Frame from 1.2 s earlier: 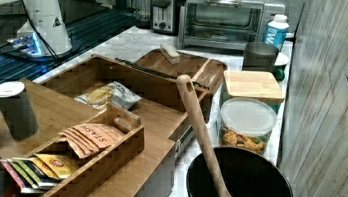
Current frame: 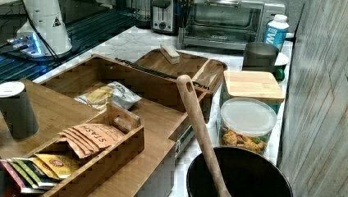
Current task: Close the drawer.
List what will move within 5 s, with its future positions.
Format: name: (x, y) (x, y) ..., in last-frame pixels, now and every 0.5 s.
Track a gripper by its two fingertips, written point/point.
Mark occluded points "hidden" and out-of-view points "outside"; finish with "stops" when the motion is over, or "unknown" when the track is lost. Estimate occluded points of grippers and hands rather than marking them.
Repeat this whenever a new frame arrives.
wooden drawer with black handle: (124, 98) (124, 98) (124, 98) (123, 99) (117, 102) (112, 106) (90, 125) (76, 137) (72, 140) stops
black robot gripper: outside (197, 43)/(201, 44) (187, 57)/(191, 58) (175, 72)/(179, 73) (166, 78)/(170, 79) (156, 83)/(160, 84) (137, 101)/(142, 102) (125, 112)/(129, 113) (121, 114)/(126, 115) stops

